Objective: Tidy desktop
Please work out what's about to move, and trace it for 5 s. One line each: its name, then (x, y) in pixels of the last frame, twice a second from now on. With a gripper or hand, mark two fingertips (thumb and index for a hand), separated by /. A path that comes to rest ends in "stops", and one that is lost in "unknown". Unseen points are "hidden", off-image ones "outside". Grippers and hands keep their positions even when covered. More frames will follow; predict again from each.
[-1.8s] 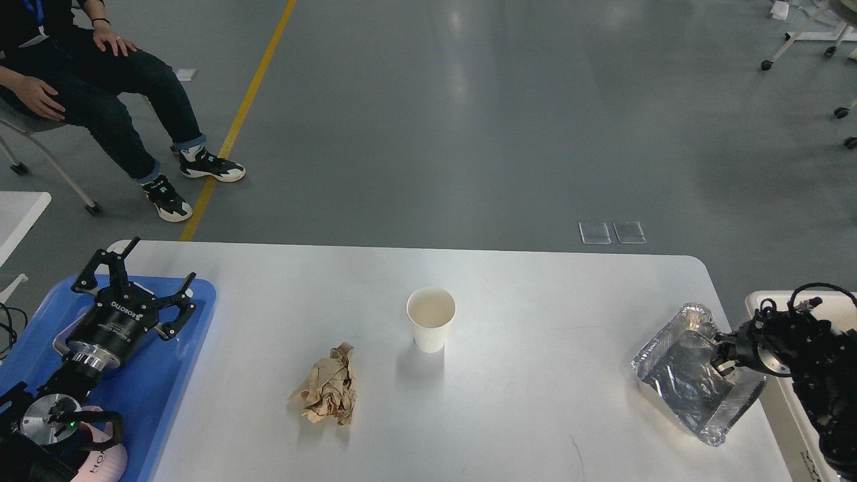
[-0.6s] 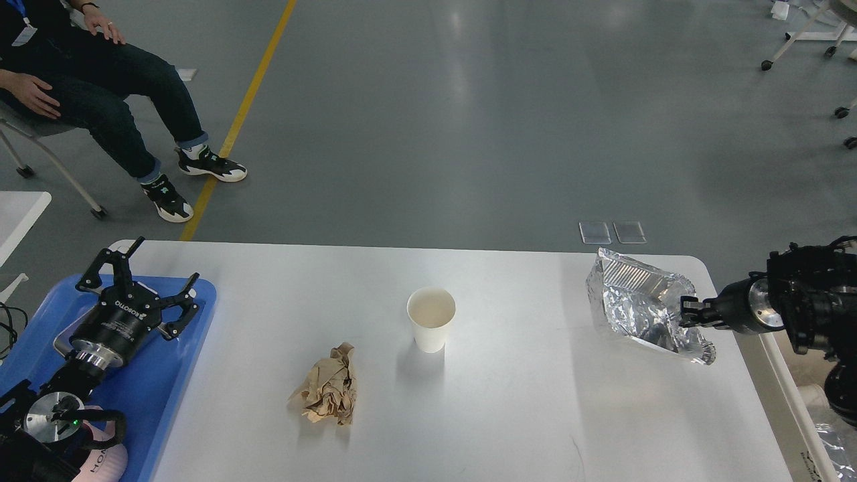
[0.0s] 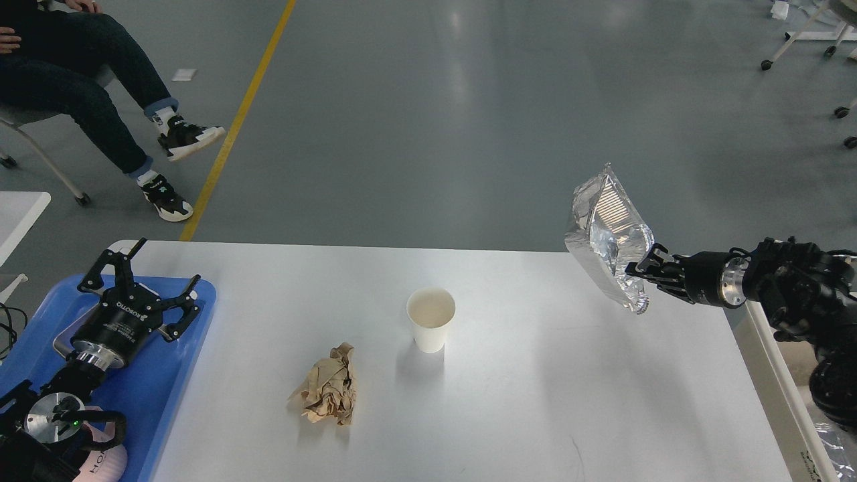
aluminum foil tray: (609, 240) (616, 243) (622, 245) (591, 249) (559, 247) (532, 250) (547, 259) (584, 273) (624, 301) (653, 315) (686, 329)
hand on the left: (13, 29)/(21, 39) outside outside outside outside outside outside (37, 19)/(56, 29) (76, 40)/(92, 49) (134, 62)/(145, 80) outside
hand on the right: (74, 8)/(88, 12) outside outside outside outside outside (67, 11)/(83, 21) (93, 24)/(109, 37) (147, 43)/(164, 54) (204, 61)/(222, 71) (272, 78)/(287, 84)
robot's left gripper: (148, 242)/(196, 275) (138, 242)/(186, 276) (130, 240)/(178, 274) (132, 238)/(180, 272) stops
robot's right gripper: (625, 265)/(625, 265) (599, 254)/(599, 254) (640, 282)/(640, 282) (598, 282)/(598, 282) (556, 278)/(556, 278) (533, 292)/(533, 292) (536, 295)/(536, 295) (610, 304)/(610, 304) (655, 319)/(655, 319) (684, 302)/(684, 302) (708, 318)/(708, 318)

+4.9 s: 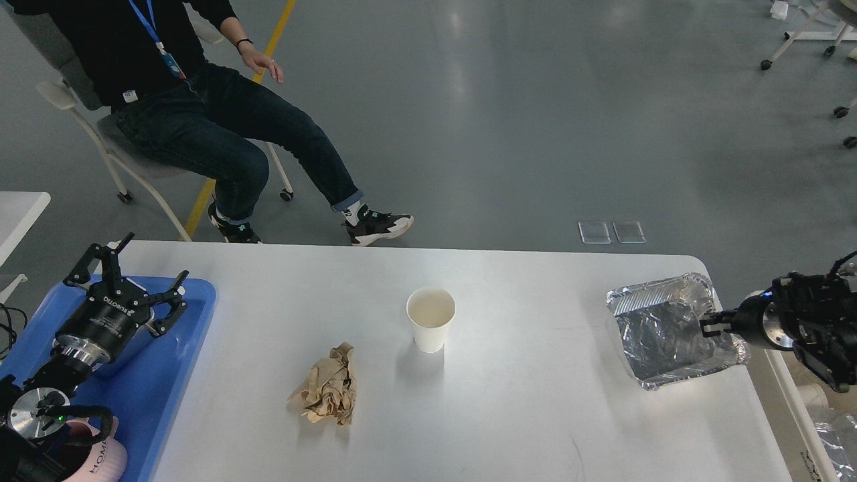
aluminum foil tray: (675, 331) (720, 323) (766, 314) (814, 307) (837, 304) (852, 305) (826, 310) (760, 328) (705, 347) (697, 345) (688, 355)
hand on the left: outside outside (362, 131)/(382, 155) outside outside outside outside outside outside outside (313, 140)/(300, 118)
hand on the right: (258, 72)/(274, 79) (315, 97)/(330, 102) (371, 122)/(386, 125) (386, 134)/(402, 137) stops
robot's right gripper: (705, 315)/(705, 315) (714, 317)/(714, 317) (790, 304)/(790, 304) outside outside outside outside (772, 328)/(772, 328) (732, 347)/(732, 347) (736, 364)/(736, 364) (728, 372)/(728, 372)

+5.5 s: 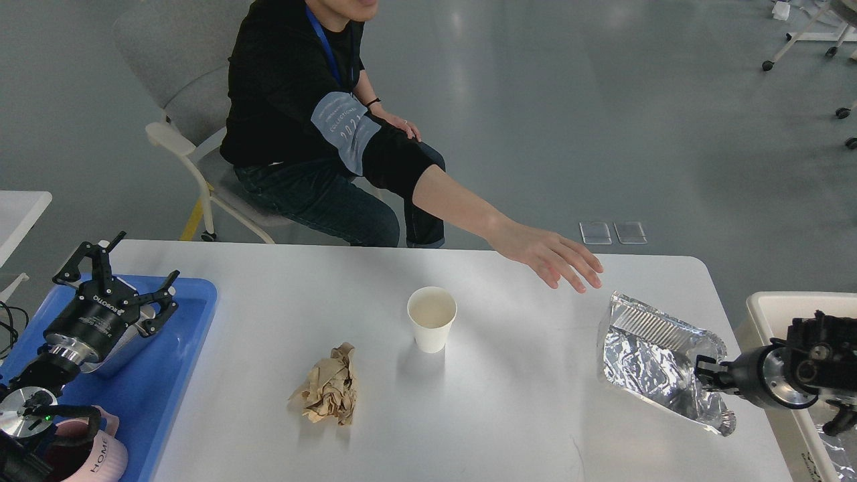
aluminum foil tray: (666, 361) (677, 372) (674, 367) (659, 363) (624, 370) (626, 366) (631, 359) (635, 354) (639, 347) (641, 345) (647, 343)
hand on the left: (576, 254)/(603, 270) (602, 302)/(626, 313) (510, 222)/(529, 233) (353, 107)/(380, 111) (197, 63)/(225, 66) (182, 79)/(190, 89) outside outside outside outside outside
hand on the right: (396, 135)/(411, 139) (404, 138)/(419, 141) (399, 137)/(416, 139) (384, 134)/(402, 135) (330, 112)/(345, 117) (261, 73)/(275, 78) (223, 49)/(236, 55) (195, 35)/(203, 42) (188, 26)/(195, 34) (191, 24)/(197, 31) (195, 24)/(201, 32)
robot's left gripper: (127, 235)/(175, 270) (131, 234)/(177, 270) (129, 235)/(175, 271) (110, 231)/(157, 268) (81, 218)/(134, 253) (82, 222)/(133, 257) (101, 173)/(150, 212) (162, 153)/(179, 205) (37, 236)/(23, 294) outside (125, 206)/(80, 242)
robot's right gripper: (705, 383)/(705, 383) (722, 376)/(722, 376) (720, 366)/(720, 366) (713, 355)/(713, 355) (664, 367)/(664, 367) (670, 366)/(670, 366) (675, 361)/(675, 361) (681, 356)/(681, 356) (686, 350)/(686, 350) stops

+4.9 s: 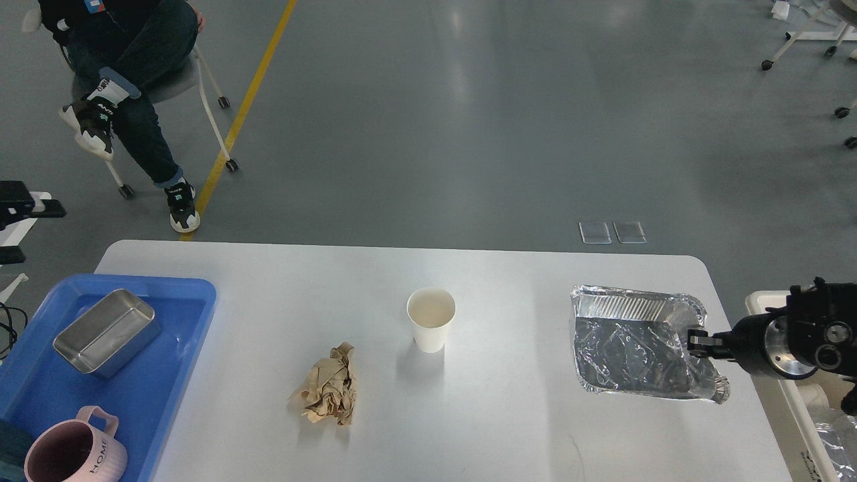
aluminum foil tray: (645, 343) (651, 344) (652, 347) (647, 349) (649, 350) (651, 351) (641, 362) (594, 354) (557, 332) (541, 324) (542, 321)
white paper cup: (431, 319) (431, 319) (431, 319) (431, 319) (422, 321) (414, 322) (348, 278) (307, 193) (321, 176) (424, 140) (520, 212)
hand on the right: (195, 24)/(201, 32) outside (177, 24)/(184, 36) (97, 29)/(98, 46) (51, 29)/(52, 46) (6, 29)/(6, 47) (0, 27)/(0, 44) (48, 31)/(44, 47) (81, 27)/(79, 43) (110, 19)/(110, 33) (134, 16)/(140, 33)
robot's left gripper: (67, 204)/(27, 246) (288, 210)/(243, 237) (402, 278)/(353, 291) (425, 301)/(377, 315) (427, 311)/(395, 319) (398, 317)/(398, 317) (320, 268)/(320, 268) (284, 193)/(284, 193) (295, 175)/(295, 175) (401, 136)/(401, 136) (496, 202)/(496, 202)
robot's right gripper: (690, 347)/(690, 347) (696, 350)/(696, 350) (698, 351)/(698, 351) (693, 354)/(693, 354) (695, 355)/(695, 355) (696, 355)/(696, 355) (684, 368)/(684, 368) (637, 363)/(637, 363) (605, 341)/(605, 341) (591, 330)/(591, 330) (592, 327)/(592, 327)

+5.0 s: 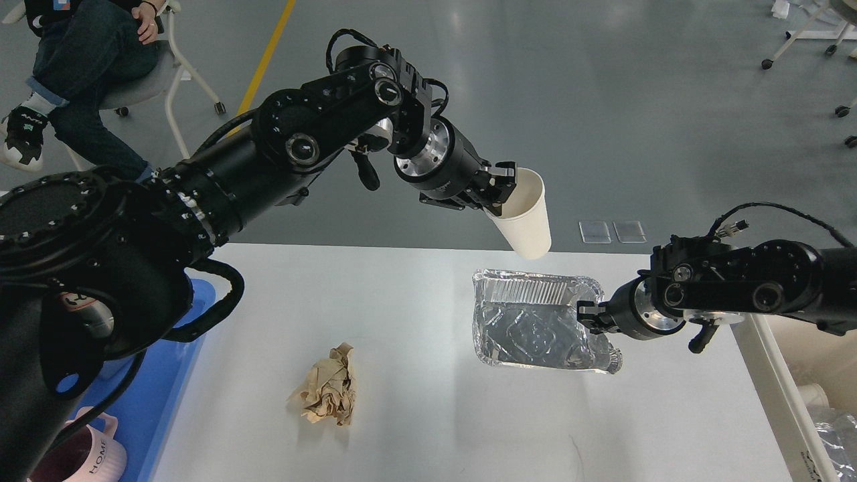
aluminum foil tray: (542, 321) (540, 317) (535, 305) (528, 297) (533, 300) (539, 300) (546, 298) (550, 294) (554, 289) (559, 291) (564, 293)
white paper cup: (520, 212) (543, 239) (531, 258) (526, 279) (541, 281) (547, 280) (552, 279) (554, 277) (557, 272) (562, 273) (568, 275)
hand on the right: (134, 16)/(139, 33) (163, 21)/(171, 36) outside outside outside outside outside outside outside outside outside
robot's left gripper: (495, 202)/(495, 202) (520, 231)/(520, 231) (504, 256)/(504, 256) (514, 254)/(485, 257) (533, 240)/(477, 250) (502, 179)/(449, 197) (349, 151)/(321, 182) (179, 223)/(149, 255) outside (72, 272)/(21, 305) (263, 278)/(215, 296)
robot's right gripper: (592, 327)/(592, 327) (589, 323)/(589, 323) (583, 303)/(583, 303) (580, 300)/(580, 300) (583, 304)/(583, 304) (589, 305)/(589, 305) (597, 303)/(597, 303) (602, 301)/(602, 301) (604, 296)/(604, 296) (604, 298)/(604, 298) (615, 300)/(615, 300)

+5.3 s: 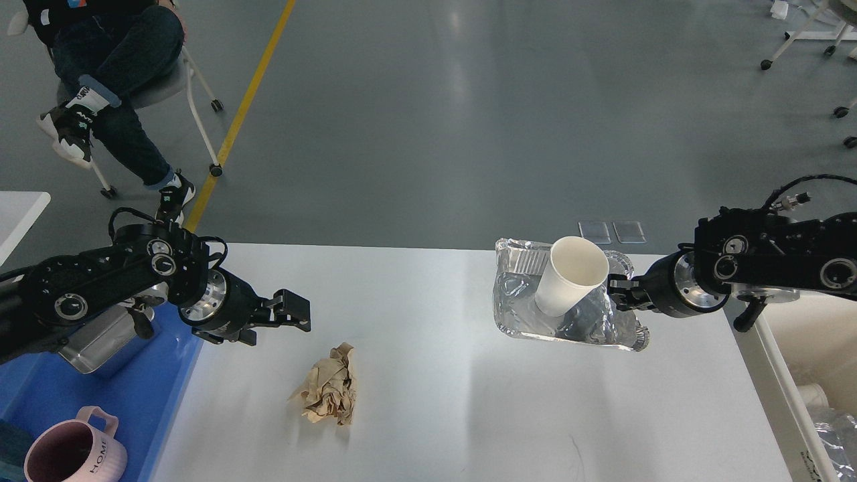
crumpled brown paper: (328, 387) (328, 387) (328, 387) (267, 356) (182, 312) (96, 268) (99, 195) (209, 160) (368, 154) (463, 197) (509, 234)
hand on the right: outside (141, 19)/(145, 35) (84, 17)/(84, 39) outside outside outside outside outside outside outside outside
robot's left gripper: (306, 321)/(257, 334) (310, 370)/(257, 379) (336, 376)/(294, 383) (320, 379)/(320, 379) (266, 333)/(266, 333) (77, 251)/(77, 251) outside (152, 118)/(152, 118) (382, 145)/(382, 145) (486, 205)/(486, 205) (505, 227)/(505, 227)

